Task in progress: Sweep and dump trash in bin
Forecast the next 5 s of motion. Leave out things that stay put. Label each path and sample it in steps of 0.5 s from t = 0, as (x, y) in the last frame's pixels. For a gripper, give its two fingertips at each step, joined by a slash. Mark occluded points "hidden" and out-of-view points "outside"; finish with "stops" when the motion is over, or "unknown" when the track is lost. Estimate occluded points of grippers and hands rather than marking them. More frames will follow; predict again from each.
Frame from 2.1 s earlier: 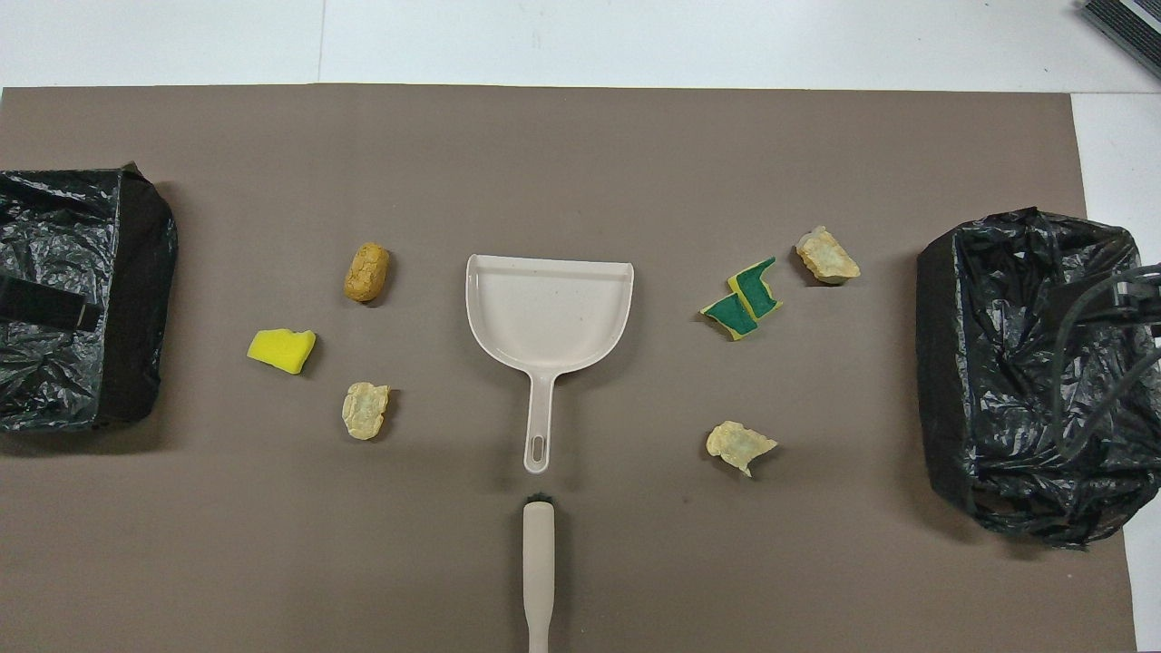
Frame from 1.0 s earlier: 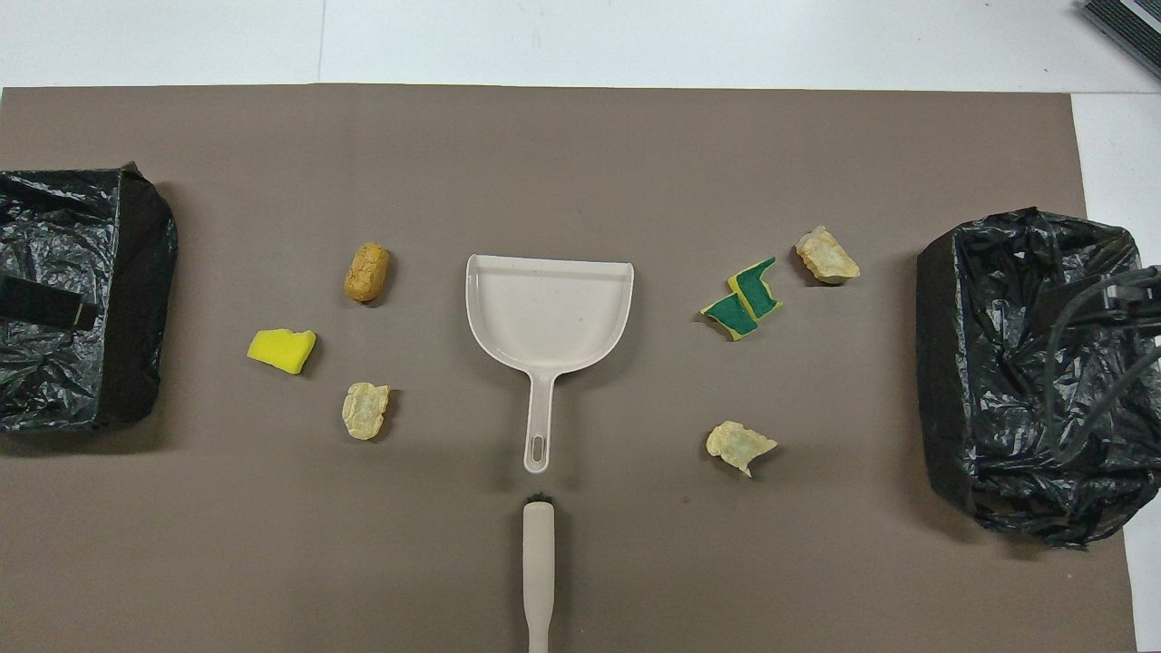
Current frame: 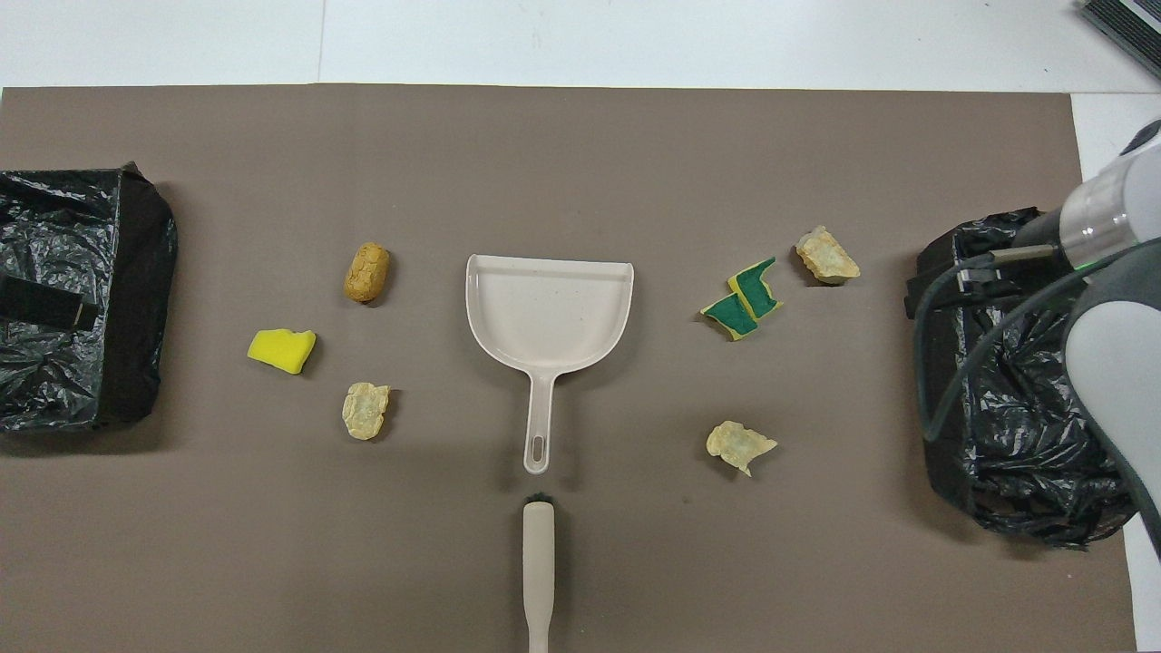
beige dustpan: (548, 332) (548, 332) (548, 332) (548, 332) (548, 332) (550, 327) (565, 302) (607, 282) (654, 289) (657, 325) (643, 339)
beige hand brush: (539, 586) (539, 586) (539, 586) (539, 586) (539, 586) (539, 586) (539, 586) (539, 586) (539, 586) (545, 589) (528, 551)
robot's left gripper: (82, 316)/outside (82, 316)/outside (92, 318)/outside (169, 370)/(70, 342) (357, 556)/(265, 523) (489, 638)/(405, 612) outside outside outside outside (531, 644)/(512, 640)
robot's right gripper: (995, 302)/(907, 307) (825, 296)/(744, 290) (668, 323)/(592, 314) (586, 374)/(514, 364) (576, 393)/(509, 386) (560, 403)/(524, 400) (565, 371)/(542, 368) (658, 331)/(635, 337) (736, 315)/(723, 334) (743, 316)/(742, 339) (731, 322)/(731, 346)

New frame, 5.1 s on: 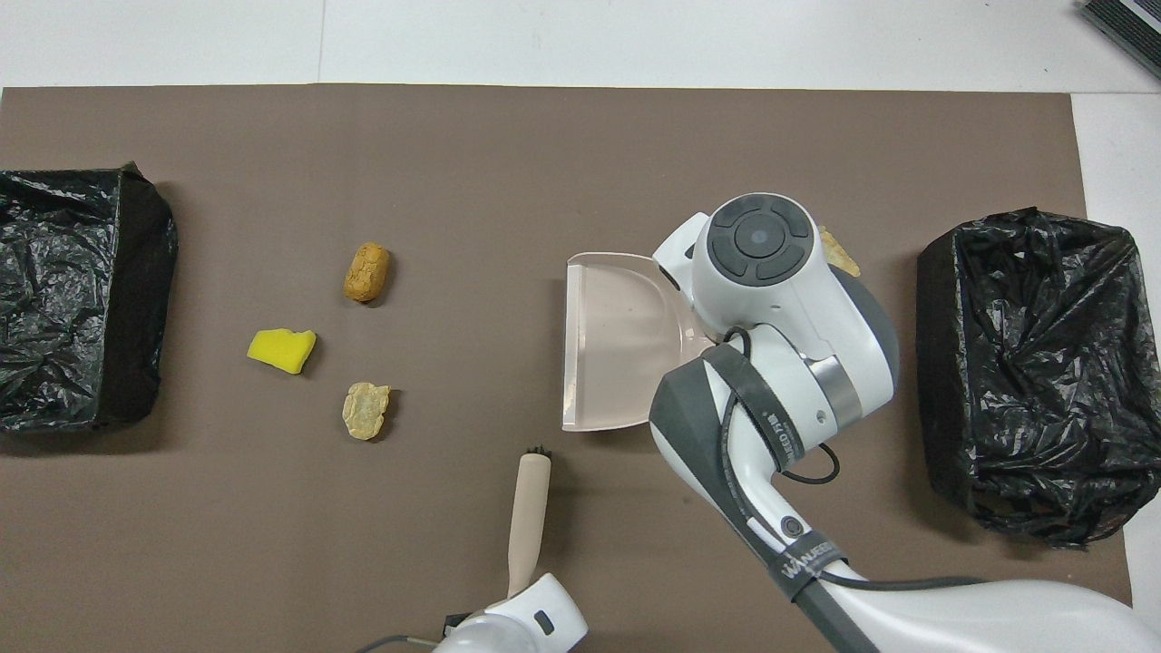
beige dustpan: (640, 341) (609, 355) (594, 360) (582, 365) (572, 372) stops
beige hand brush: (524, 544) (399, 434) (293, 351) (212, 286) (236, 349) (297, 376) (316, 400) (301, 438) (368, 417) (458, 407) (511, 421)
yellow sponge piece: (281, 350) (281, 350) (281, 350) (282, 350) (292, 352) (352, 365) (385, 363) (385, 363) (409, 352) (490, 336) (565, 345)
pale ridged pastry piece: (365, 410) (365, 410) (365, 410) (365, 410) (365, 410) (368, 411) (375, 414) (376, 414) (412, 409) (501, 400) (557, 401)
robot's left gripper: (526, 630)/(506, 627) (399, 512)/(378, 509) (262, 387)/(240, 385) (201, 352)/(181, 349) (221, 409)/(201, 406) (313, 440)/(292, 439) (328, 455)/(306, 459) (322, 497)/(301, 506) (397, 466)/(379, 472) (484, 461)/(465, 465) (536, 479)/(517, 481)
robot's right gripper: (725, 324)/(725, 348) (693, 336)/(694, 359) (678, 340)/(678, 363) (657, 348)/(657, 371) (646, 359)/(646, 381) stops

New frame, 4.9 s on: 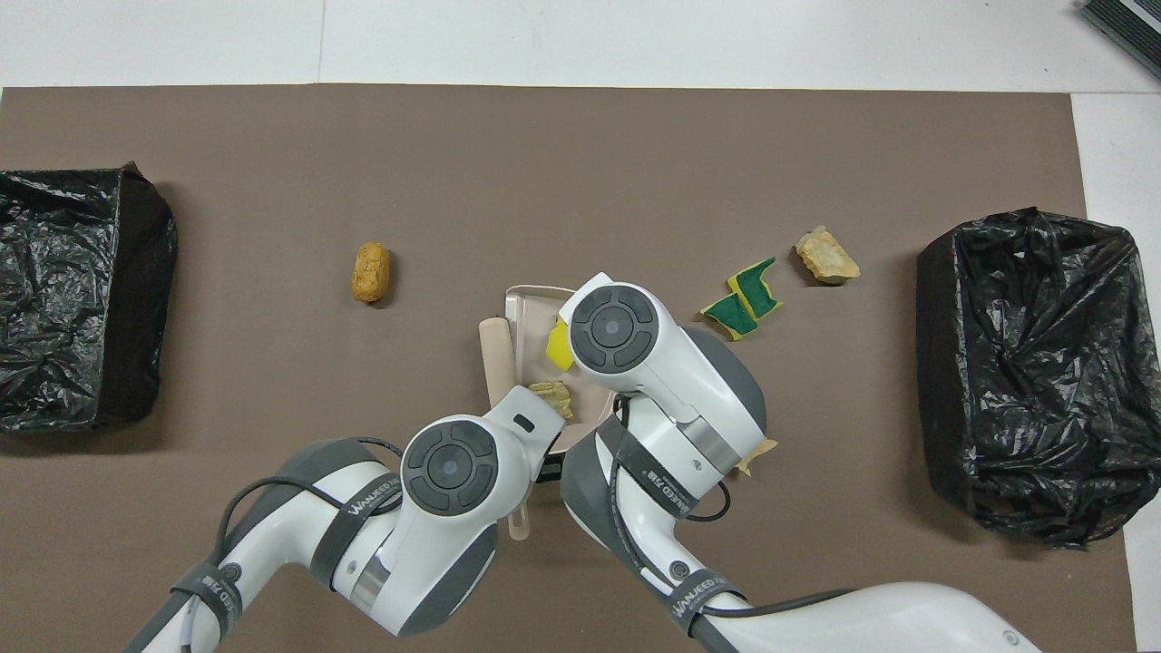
beige dustpan: (575, 372) (575, 372) (575, 372) (575, 372) (575, 372) (575, 372) (575, 372) (578, 369) (615, 341) (680, 297) (834, 269)
beige hand brush: (506, 417) (475, 389) (370, 309) (295, 271) (329, 304) (404, 350) (471, 387) (458, 395) (445, 438) (497, 527) (515, 580)
brown oval bread roll: (370, 272) (370, 272) (370, 272) (370, 272) (395, 287) (455, 318) (522, 347) (556, 361) (594, 334) (660, 291) (814, 263)
yellow sponge piece: (564, 345) (566, 345) (566, 345) (566, 345) (566, 345) (566, 345) hidden hidden (633, 319) (703, 275) (858, 249)
pale ridged pastry piece: (548, 401) (565, 402) (564, 403) (564, 403) (564, 403) (565, 405) (567, 410) (570, 410) (607, 385) (674, 346) (833, 321)
robot's left gripper: (524, 473)/(505, 476) (502, 454)/(482, 456) (368, 369)/(348, 368) (254, 328)/(235, 321) (289, 357)/(272, 349) (406, 417)/(388, 410) (506, 479)/(487, 472) (449, 451)/(427, 447) (428, 495)/(404, 492) (494, 615)/(472, 611) outside
robot's right gripper: (650, 358)/(649, 380) (650, 358)/(649, 380) (650, 358)/(649, 380) (650, 358)/(649, 380) (650, 358)/(649, 380) (650, 358)/(649, 380) (650, 358)/(650, 380) (652, 357)/(652, 379) (670, 335)/(668, 358) (777, 286)/(776, 311) (942, 259)/(943, 284)

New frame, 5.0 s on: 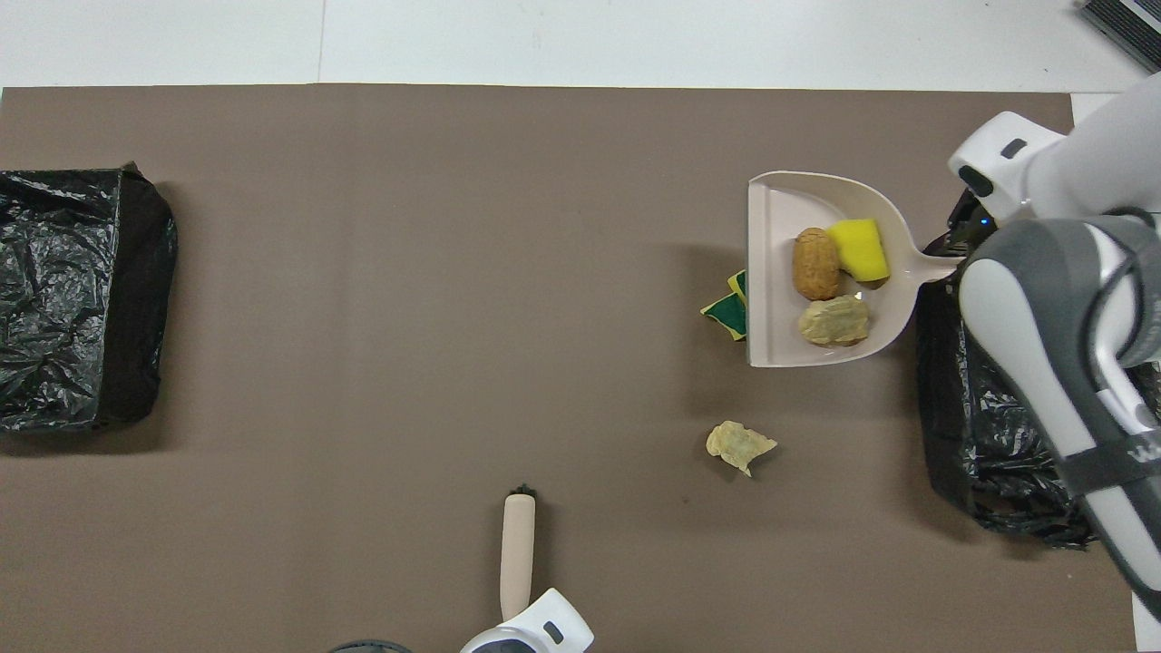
beige dustpan: (836, 268) (1014, 291) (1132, 324) (1159, 351) (1154, 362) (1042, 327) (854, 297) (720, 280) (603, 304) (548, 309) (533, 310)
brown oval bread roll: (816, 263) (989, 286) (1097, 312) (1010, 309) (987, 305) hidden hidden hidden (987, 305) stops
yellow sponge piece: (860, 249) (1036, 271) (1142, 296) (1115, 314) (1087, 392) (1087, 392) hidden (1087, 392) stops
pale ridged pastry piece: (835, 321) (1009, 342) (1122, 367) (1001, 363) (989, 363) hidden hidden hidden (989, 363) stops
robot's left gripper: outside outside outside (539, 608)/(466, 605) (376, 474)/(293, 461) (233, 382)/(137, 366) (164, 342)/(64, 326) (164, 328)/(64, 311) (156, 326)/(54, 311) (158, 326)/(57, 310) (166, 329)/(67, 307)
robot's right gripper: (943, 259)/(944, 284) (1129, 283)/(1131, 308) outside outside outside outside (944, 353)/(924, 371) (778, 356)/(754, 366) (633, 374)/(609, 377) (537, 376)/(514, 375) (554, 363)/(504, 360)

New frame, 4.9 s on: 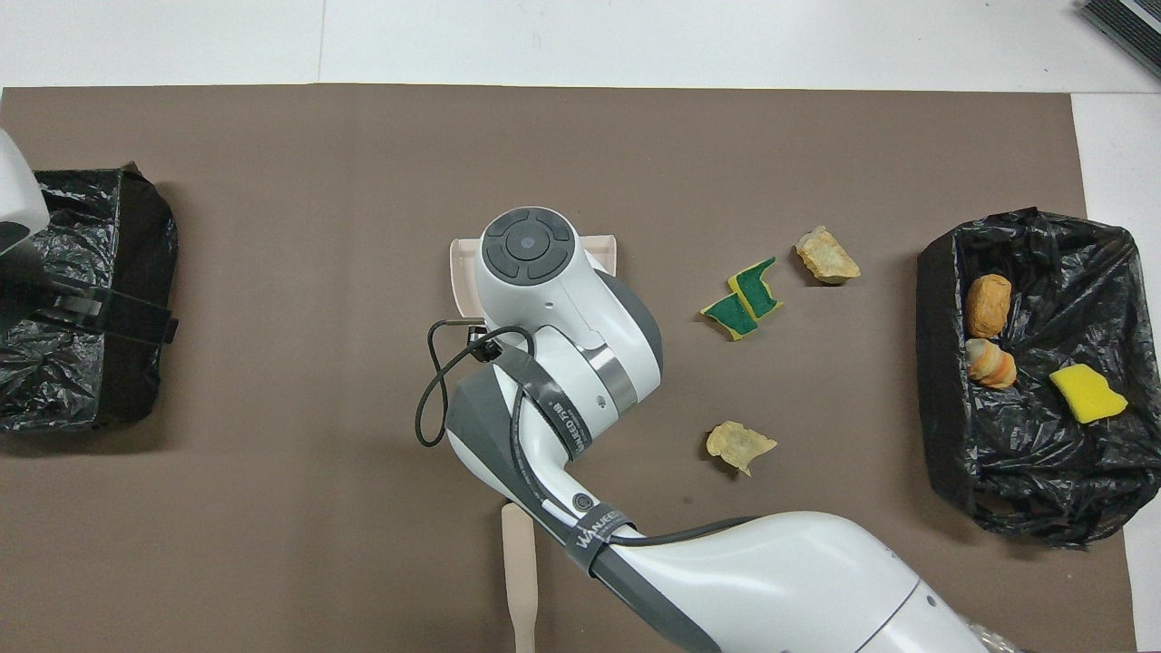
beige dustpan: (533, 310) (533, 310) (533, 310) (533, 310) (533, 310) (536, 307) (529, 301) (505, 317) (512, 347) (534, 372) (543, 383)
beige hand brush: (521, 586) (521, 586) (521, 586) (521, 586) (521, 586) (521, 586) (525, 585) (588, 544) (706, 454) (827, 348) (884, 291)
robot's left gripper: (163, 328)/(64, 306) (283, 347)/(192, 323) (464, 365)/(385, 356) (545, 406)/(476, 400) (554, 402)/(487, 397) (548, 389)/(502, 384) (524, 372)/(502, 368) (447, 385)/(430, 369) (440, 405)/(427, 386) (456, 421)/(444, 401) (464, 435)/(454, 414)
robot's right gripper: (551, 365)/(507, 363) (582, 409)/(507, 404) (600, 532)/(526, 531) (610, 618)/(537, 615) outside outside outside (584, 621)/(563, 620) (720, 525)/(698, 524) (857, 388)/(836, 390) (917, 321)/(896, 326)

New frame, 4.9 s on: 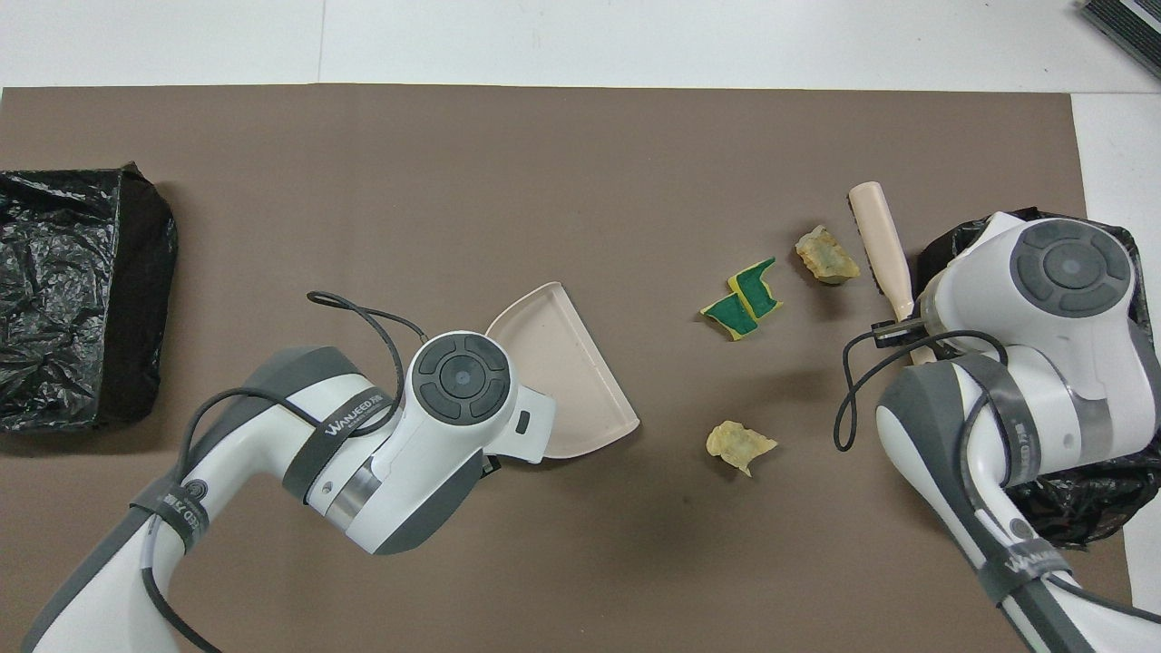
beige hand brush: (894, 288) (859, 298) (764, 328) (713, 348) (656, 361) (627, 371) (785, 372) (813, 435) (815, 484) (770, 489) (727, 462)
green and yellow sponge piece: (755, 288) (755, 288) (692, 320) (653, 342) (603, 365) (555, 387) (551, 390) (550, 395) (548, 400) (544, 407) (544, 410)
green and yellow sponge piece: (729, 316) (729, 316) (679, 355) (646, 379) (610, 402) (574, 425) (567, 430) (564, 436) (559, 443) (553, 451) (551, 453)
tan bread chunk: (827, 258) (809, 262) (723, 293) (673, 314) (616, 330) (566, 345) (588, 347) (590, 350) stops
pale yellow jagged scrap: (738, 446) (738, 446) (738, 446) hidden hidden hidden (738, 446) (738, 446) (737, 446) (726, 443) (695, 431)
robot's left gripper: (466, 435)/(455, 415) (460, 434)/(449, 414) (458, 436)/(447, 415) (456, 437)/(446, 417) (456, 437)/(446, 416) (450, 434)/(441, 413) (445, 431)/(437, 410) (441, 430)/(435, 408) (434, 425)/(430, 402) stops
robot's right gripper: (920, 329)/(899, 333) (888, 330)/(869, 335) (787, 368)/(769, 373) (690, 413)/(672, 417) (622, 426)/(606, 428) (703, 424)/(686, 425) (822, 432)/(804, 432) (847, 521)/(828, 520) (805, 560)/(786, 558) (745, 526)/(726, 522) (658, 505)/(639, 502)

